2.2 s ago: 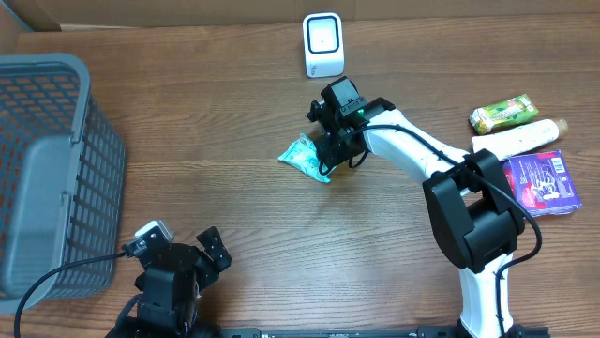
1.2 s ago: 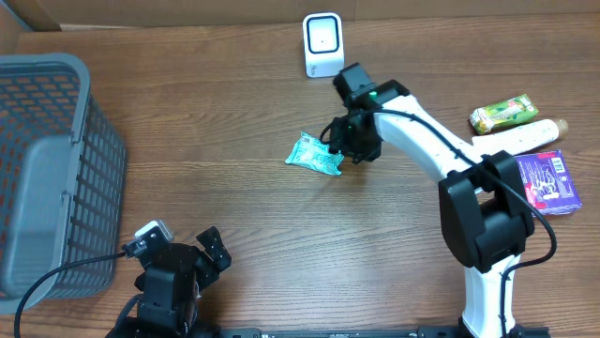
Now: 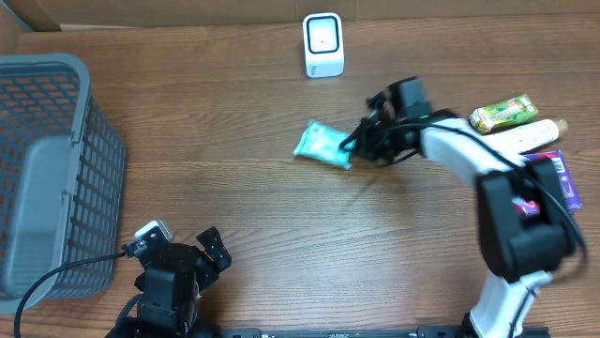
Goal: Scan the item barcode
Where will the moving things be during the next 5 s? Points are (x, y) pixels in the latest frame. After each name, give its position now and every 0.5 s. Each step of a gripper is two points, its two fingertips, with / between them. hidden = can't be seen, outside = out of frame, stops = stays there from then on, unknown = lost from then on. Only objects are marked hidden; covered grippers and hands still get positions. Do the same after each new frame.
teal packet: (324, 145) (359, 103) (380, 74) (370, 17) (349, 13) (340, 20) (339, 29) (341, 26) (338, 23) (383, 35) (462, 53)
robot's right gripper: (343, 145)/(343, 145) (378, 117)/(378, 117) (402, 79)/(402, 79) (384, 0)/(384, 0) (356, 20)/(356, 20) (341, 28)/(341, 28) (348, 32)/(348, 32) (347, 25)/(347, 25) (342, 26)/(342, 26) (342, 28)/(342, 28) outside

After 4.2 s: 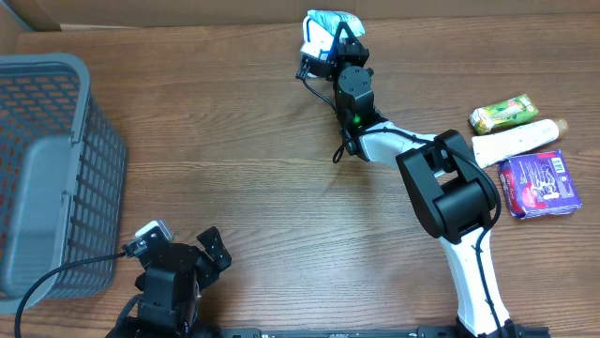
teal packet: (336, 23) (415, 42) (494, 60) (551, 85) (519, 137) (513, 147) stops
robot's right gripper: (342, 26)/(342, 26) (356, 11)/(356, 11) (541, 44)/(541, 44) (555, 129)/(555, 129) (521, 125)/(550, 164) (507, 154)/(539, 196) (504, 176)/(541, 216) (497, 142)/(550, 153) (466, 182)/(512, 187) (461, 186)/(507, 191) (460, 186)/(507, 191)

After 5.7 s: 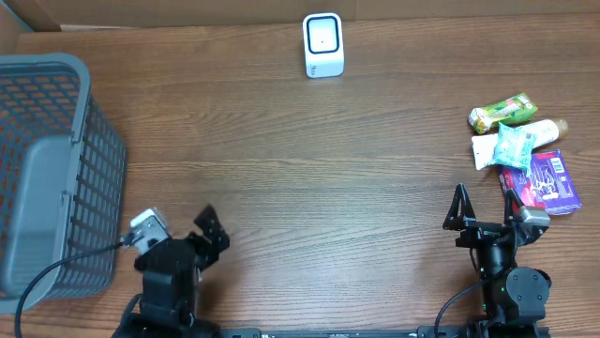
robot's left gripper: (169, 235)/(208, 208) (160, 193)/(214, 191) (168, 198)/(220, 199) stops

